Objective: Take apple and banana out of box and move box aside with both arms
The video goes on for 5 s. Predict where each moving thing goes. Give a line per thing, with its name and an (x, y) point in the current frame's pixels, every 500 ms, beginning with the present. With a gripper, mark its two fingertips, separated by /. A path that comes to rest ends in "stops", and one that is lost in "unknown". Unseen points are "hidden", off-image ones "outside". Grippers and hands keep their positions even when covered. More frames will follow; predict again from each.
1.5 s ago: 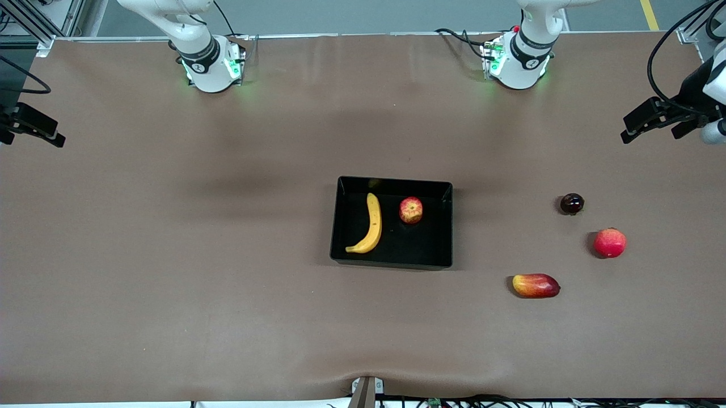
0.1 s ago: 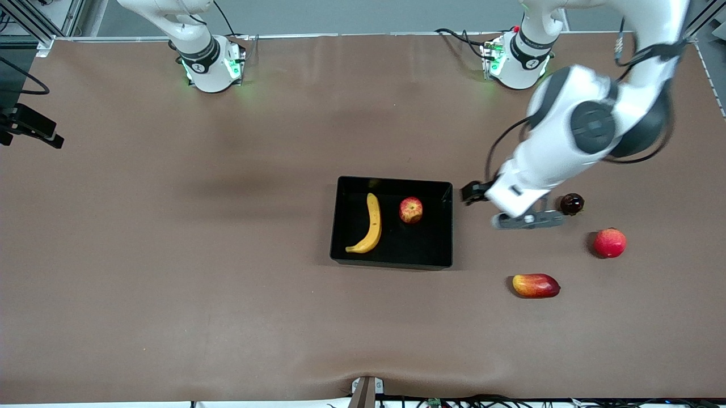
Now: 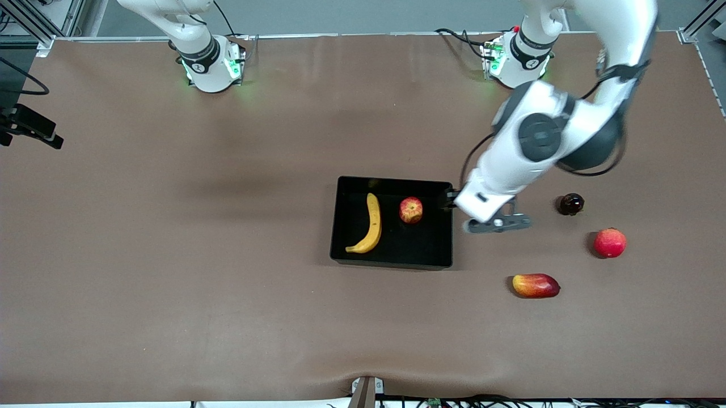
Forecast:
red-yellow apple: (411, 210) hidden hidden hidden (416, 224) (491, 222) (544, 237) stops
robot's left gripper: (448, 208)/(484, 205) (404, 210)/(436, 206) (397, 215)/(426, 210) (395, 213)/(416, 210) (404, 226)/(426, 221) (479, 229)/(502, 220) (546, 243)/(567, 234) (538, 246)/(558, 239) (533, 244)/(558, 237) (523, 247)/(555, 241) (433, 226)/(466, 224)

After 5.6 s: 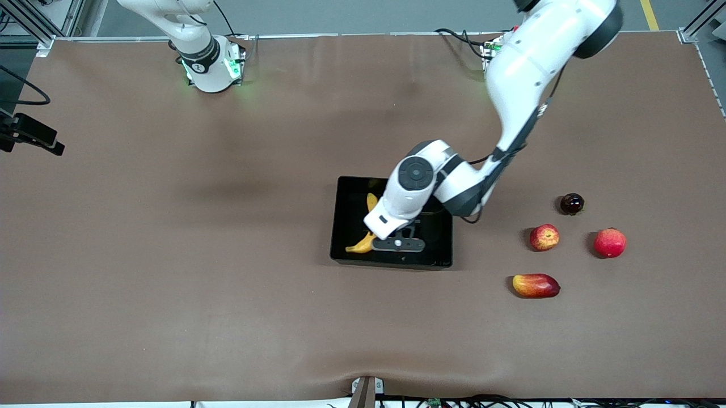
yellow banana: (369, 226) (369, 226) (366, 225) (379, 235) (425, 251) (489, 269) (584, 277) (590, 281) (579, 281) stops
black plastic box: (392, 222) (392, 222) (392, 222) (393, 223) (395, 226) (396, 228) (396, 228) (396, 228) (396, 228) (392, 232) (363, 236)
robot's left gripper: (371, 232)/(402, 234) (356, 234)/(385, 236) (355, 232)/(373, 234) (372, 245)/(378, 245) (411, 256)/(411, 256) (496, 279)/(496, 279) (590, 287)/(590, 287) (593, 290)/(593, 290) (575, 289)/(576, 289) (573, 293)/(592, 295) (592, 302)/(626, 305)
robot's right gripper: (14, 148)/(61, 151) (14, 148)/(61, 151) (8, 152)/(56, 156) outside/(49, 163) (12, 173)/(59, 176) (70, 197)/(112, 197) (193, 226)/(229, 225) (282, 243)/(315, 242) (321, 231)/(350, 231) (334, 242)/(341, 242) (315, 249)/(317, 250)

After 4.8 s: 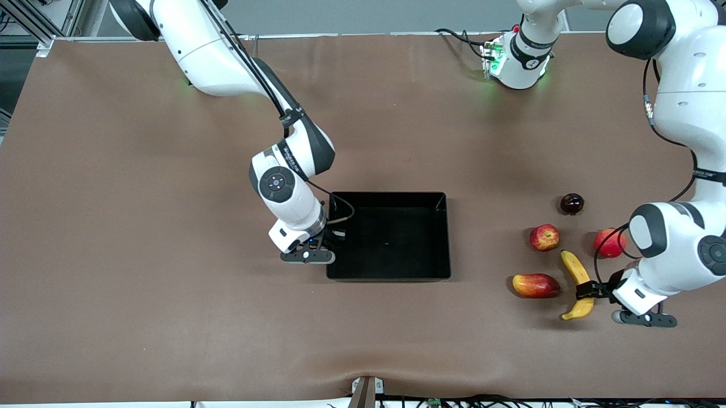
black plastic box: (388, 236) (338, 236) (254, 232) (169, 229) (150, 225) stops
robot's left gripper: (580, 298)/(610, 301) (600, 296)/(637, 300) (619, 283)/(660, 287) (641, 269)/(685, 272) (668, 244)/(716, 246) (678, 220)/outside (678, 207)/(725, 203) (675, 202)/(724, 197) (661, 184)/(709, 175) (664, 176)/(710, 166) (645, 163)/(691, 155)
robot's right gripper: (330, 247)/(332, 247) (271, 246)/(273, 246) (145, 247)/(147, 247) (94, 240)/(96, 240) (93, 233)/(95, 233) (78, 241)/(99, 240) (28, 282)/(65, 274) (49, 266)/(87, 258) (30, 211)/(72, 206) (26, 167)/(70, 164) (19, 142)/(65, 140)

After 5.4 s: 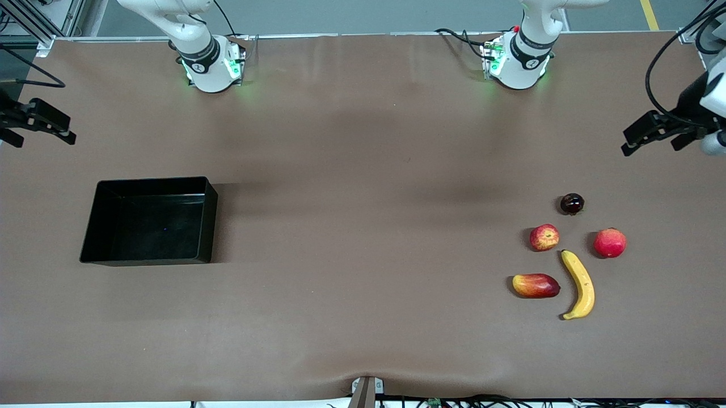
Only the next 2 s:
robot's left gripper: (625, 154)/(670, 149) (612, 149)/(656, 144) (604, 145)/(648, 140) stops

